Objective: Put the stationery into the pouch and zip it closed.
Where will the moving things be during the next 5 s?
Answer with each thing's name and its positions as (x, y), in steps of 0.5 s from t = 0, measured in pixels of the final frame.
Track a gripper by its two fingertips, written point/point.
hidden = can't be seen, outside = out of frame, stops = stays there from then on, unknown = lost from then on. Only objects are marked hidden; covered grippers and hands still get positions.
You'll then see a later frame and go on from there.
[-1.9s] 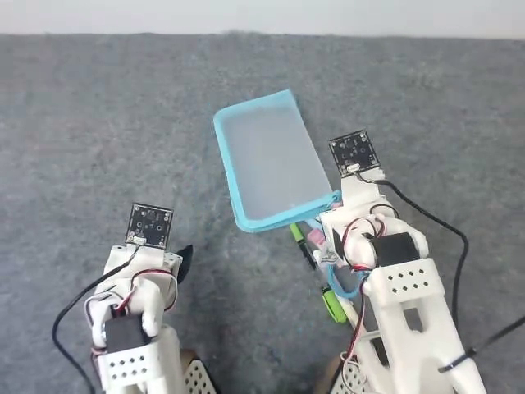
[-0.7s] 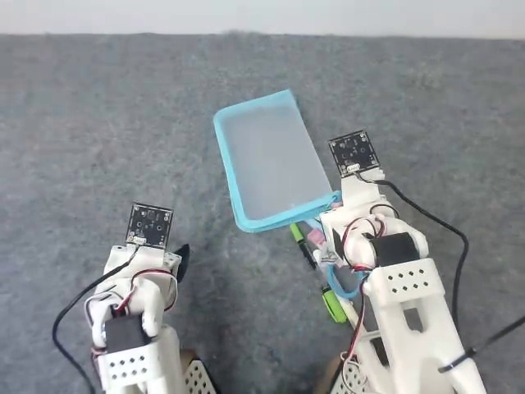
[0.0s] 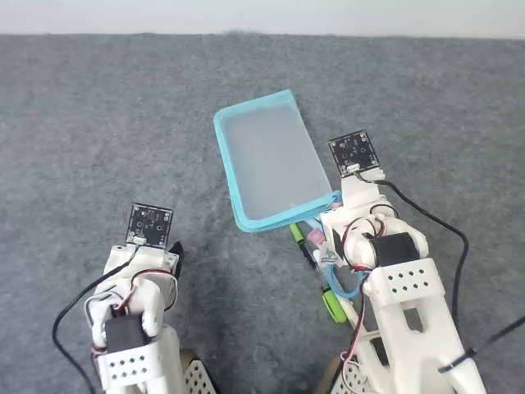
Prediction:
translucent pouch with blue trim: (275, 163) (275, 163) (275, 164) (272, 165) (261, 164) (252, 163) (250, 161) (249, 159) (251, 158) (257, 157) (251, 158)
left gripper: (156, 240)/(179, 240) (156, 240)/(179, 240) (149, 206)/(183, 207) (160, 187)/(202, 189) (187, 187)/(229, 192) (189, 187)/(235, 191) (189, 186)/(236, 190) (189, 186)/(236, 190) (181, 180)/(228, 183) (187, 181)/(235, 186) (186, 182)/(235, 188)
right gripper: (333, 203)/(345, 198) (334, 204)/(342, 200) (333, 207)/(340, 203) (325, 209)/(332, 206) (306, 206)/(312, 203) (292, 202)/(299, 198) (293, 202)/(300, 198) (293, 202)/(300, 198) (296, 204)/(303, 200) (300, 202)/(306, 198) (292, 208)/(299, 204)

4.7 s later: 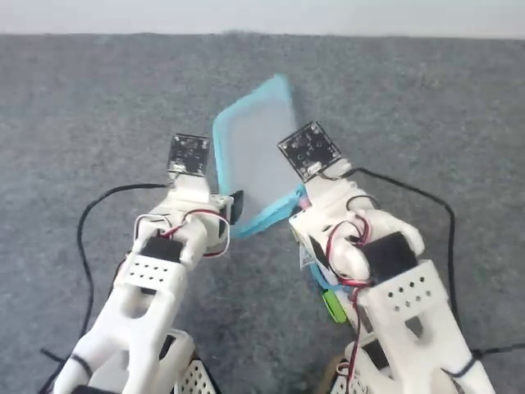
translucent pouch with blue trim: (259, 157) (245, 158) (231, 160) (229, 156) (231, 151) (232, 146) (225, 157) (230, 170) (234, 171) stops
left gripper: (194, 184)/(243, 190) (181, 181)/(230, 186) (167, 179)/(217, 182) (171, 184)/(223, 191) (180, 192)/(233, 204) (189, 199)/(243, 216) (197, 202)/(251, 221) (207, 202)/(260, 224) (214, 203)/(268, 226) (221, 204)/(272, 228) (224, 209)/(276, 234)
right gripper: (300, 199)/(307, 195) (287, 214)/(293, 209) (274, 228)/(280, 223) (275, 225)/(281, 220) (280, 217)/(286, 212) (285, 209)/(291, 204) (278, 211)/(284, 207) (280, 210)/(286, 206) (281, 209)/(288, 204) (276, 215)/(283, 210) (279, 216)/(286, 211)

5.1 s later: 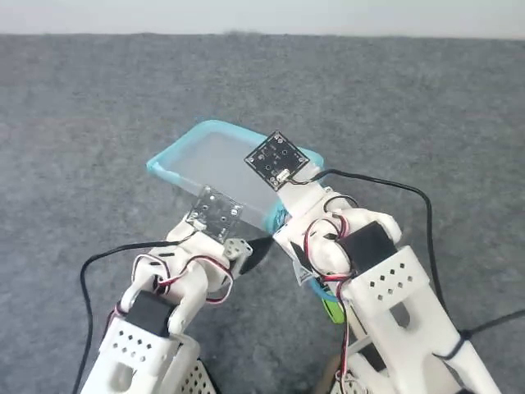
translucent pouch with blue trim: (235, 175) (232, 170) (228, 166) (224, 161) (233, 176) (228, 178) (221, 176) (215, 171) (233, 157) (272, 147) (266, 143)
left gripper: (225, 210)/(277, 236) (216, 205)/(270, 227) (207, 200)/(264, 219) (198, 195)/(257, 210) (201, 199)/(260, 217) (203, 199)/(259, 223) (206, 200)/(258, 230) (204, 199)/(256, 228) (194, 194)/(249, 217) (185, 193)/(242, 215) (168, 192)/(229, 204)
right gripper: (280, 216)/(286, 211) (282, 221)/(289, 216) (285, 226)/(292, 221) (288, 231)/(294, 227) (286, 221)/(292, 216) (269, 214)/(275, 208) (257, 213)/(263, 207) (260, 218)/(266, 212) (271, 236)/(277, 230) (274, 251)/(280, 245) (272, 245)/(278, 239)

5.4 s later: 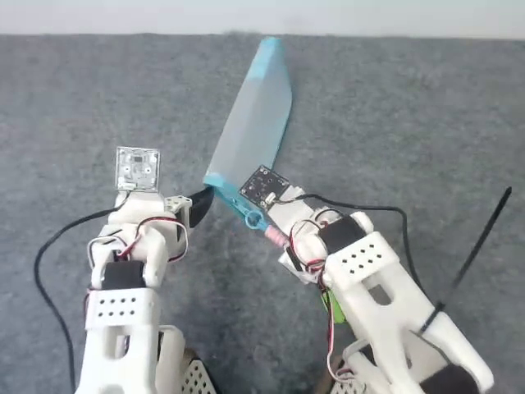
translucent pouch with blue trim: (252, 131) (252, 130) (245, 139) (231, 158) (235, 167) (237, 165) (239, 165) (235, 157) (231, 149) stops
left gripper: (148, 180)/(213, 186) (150, 181)/(215, 189) (153, 183)/(220, 192) (157, 187)/(223, 199) (170, 195)/(232, 211) (181, 201)/(240, 218) (184, 199)/(239, 215) (187, 196)/(225, 206) (192, 195)/(204, 198) stops
right gripper: (274, 238)/(280, 232) (277, 224)/(283, 218) (267, 219)/(273, 213) (260, 225)/(266, 219) (275, 216)/(281, 210) (277, 205)/(283, 199) (277, 214)/(284, 207) (271, 224)/(287, 209) (249, 236)/(267, 219) (235, 256)/(253, 238) (239, 247)/(256, 231)

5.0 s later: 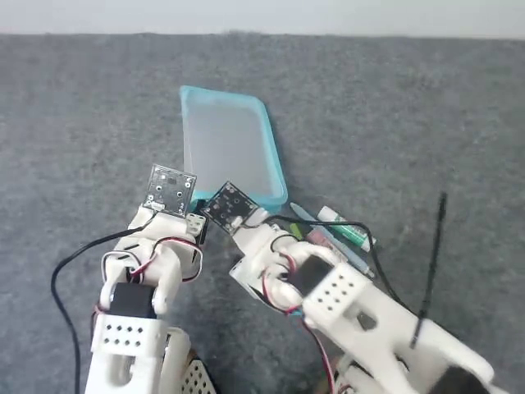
translucent pouch with blue trim: (232, 151) (232, 149) (233, 148) (233, 148) (233, 147) (237, 152) (255, 160) (269, 169) (257, 170) (248, 169) (242, 166)
left gripper: (192, 195)/(203, 199) (191, 194)/(202, 197) (191, 193)/(202, 195) (191, 193)/(202, 195) (191, 194)/(202, 196) (191, 195)/(202, 197) (194, 196)/(212, 200) (194, 196)/(217, 203) (185, 195)/(197, 199) (180, 195)/(188, 197) (179, 195)/(186, 198)
right gripper: (239, 247)/(256, 231) (244, 235)/(261, 221) (244, 235)/(258, 223) (246, 233)/(254, 226) (245, 233)/(251, 227) (257, 225)/(263, 219) (267, 227)/(272, 221) (266, 240)/(272, 234) (278, 237)/(284, 231) (286, 234)/(295, 226) (292, 231)/(305, 220)

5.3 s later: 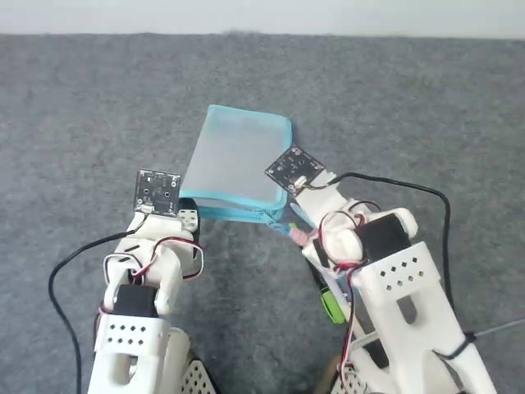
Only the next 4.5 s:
translucent pouch with blue trim: (239, 164) (239, 164) (239, 164) (239, 164) (239, 164) (239, 165) (241, 165) (246, 164) (251, 163) (247, 162)
green and white glue stick: hidden (347, 229) (345, 230) (343, 232) (328, 237) (294, 247) (273, 245) (273, 225) (273, 204) (267, 198)
left gripper: (178, 195)/(185, 198) (179, 197)/(185, 199) (179, 197)/(185, 199) (179, 197)/(185, 199) (179, 197)/(186, 200) (179, 199)/(186, 202) (185, 200)/(192, 203) (199, 201)/(205, 205) (212, 202)/(219, 206) (214, 201)/(221, 205)
right gripper: (295, 229)/(311, 217) (331, 234)/(351, 218) (332, 236)/(349, 221) (334, 237)/(348, 224) (321, 242)/(333, 230) (286, 253)/(297, 240) (266, 251)/(276, 237) (267, 231)/(277, 217) (267, 211)/(277, 197) (262, 206)/(272, 192)

